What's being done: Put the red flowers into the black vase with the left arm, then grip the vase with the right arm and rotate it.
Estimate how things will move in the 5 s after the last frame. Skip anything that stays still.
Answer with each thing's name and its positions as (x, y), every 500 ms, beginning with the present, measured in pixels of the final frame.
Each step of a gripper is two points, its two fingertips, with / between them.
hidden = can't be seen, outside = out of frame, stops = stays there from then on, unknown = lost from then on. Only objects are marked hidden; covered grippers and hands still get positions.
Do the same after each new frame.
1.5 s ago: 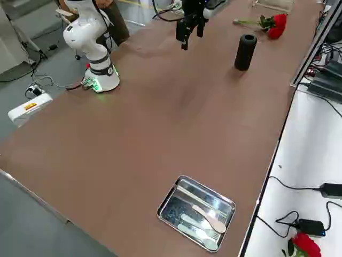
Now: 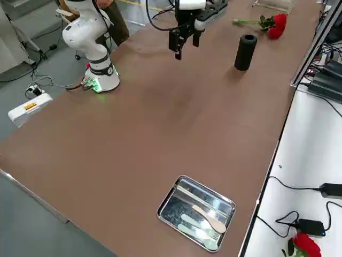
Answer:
red rose bouquet: (267, 24) (267, 24) (268, 24) (269, 23) (271, 21) (271, 20) hidden hidden hidden (258, 2) (260, 4)
left gripper: (178, 59)/(196, 46) (181, 59)/(198, 46) (183, 59)/(199, 46) (185, 58)/(200, 45) (185, 57)/(201, 43) (186, 56)/(201, 42) (185, 56)/(200, 43) (184, 57)/(199, 44) (182, 61)/(197, 47) (180, 64)/(195, 51) (179, 64)/(195, 51)

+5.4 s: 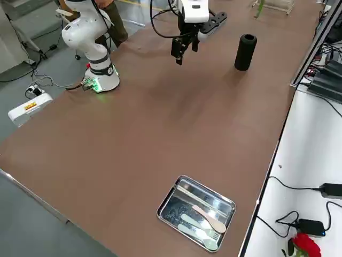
red rose bouquet: (261, 5) (261, 7) (260, 10) (258, 12) (257, 15) (256, 15) (257, 13) (257, 12) (257, 12) stops
right gripper: outside outside outside outside outside (264, 10)/(263, 7) (261, 17)/(261, 14) (259, 22)/(259, 19) (257, 26)/(257, 22) (256, 29)/(256, 25) (254, 30)/(255, 27)

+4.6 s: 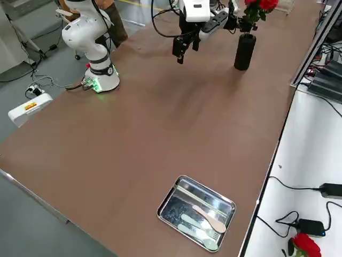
red rose bouquet: (256, 13) (255, 14) (254, 16) (252, 17) (255, 21) (254, 22) stops
left gripper: (180, 64)/(195, 50) (180, 64)/(195, 50) (180, 64)/(195, 50) (181, 64)/(196, 50) (181, 64)/(195, 51) (181, 64)/(195, 51) (181, 64)/(195, 51) (181, 64)/(195, 51) (182, 65)/(197, 52) (183, 66)/(198, 53) (190, 66)/(204, 53)
right gripper: (255, 29)/(255, 26) (254, 31)/(254, 27) (253, 32)/(253, 28) (252, 33)/(252, 29) (251, 32)/(252, 28) (249, 33)/(250, 27) (247, 33)/(248, 27) (244, 32)/(245, 24) (237, 21)/(238, 15) (231, 11)/(232, 5) outside

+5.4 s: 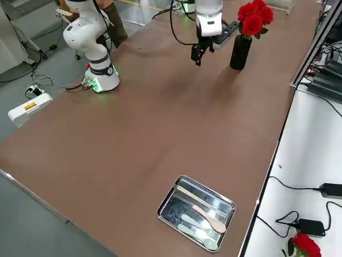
left gripper: (198, 65)/(212, 52) (206, 59)/(219, 47) (213, 53)/(227, 41) (220, 47)/(234, 36) (224, 46)/(238, 36) (228, 46)/(242, 36) (230, 46)/(244, 37) (231, 47)/(244, 39) (231, 49)/(245, 40) stops

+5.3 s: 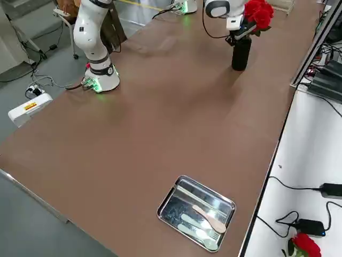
red rose bouquet: (255, 20) (253, 18) (246, 17) (232, 16) (224, 17) (222, 19) (221, 21) (223, 21) (225, 21) stops
black cylindrical vase: (242, 52) (238, 51) (234, 52) (230, 53) (227, 55) (227, 57) (227, 59) stops
left gripper: (233, 47)/(247, 41) (231, 45)/(245, 40) (228, 43)/(242, 40) (225, 42)/(239, 42) (223, 42)/(237, 45) (222, 45)/(237, 49) (222, 46)/(238, 52) (222, 47)/(239, 52) (223, 47)/(239, 53) (223, 48)/(237, 53) (224, 48)/(236, 53)

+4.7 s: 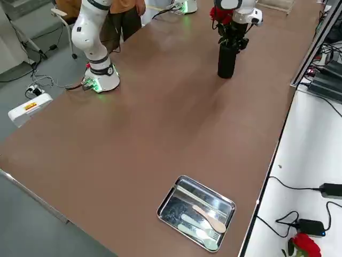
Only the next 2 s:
red rose bouquet: (226, 21) (228, 21) (231, 22) (233, 22) (235, 22)

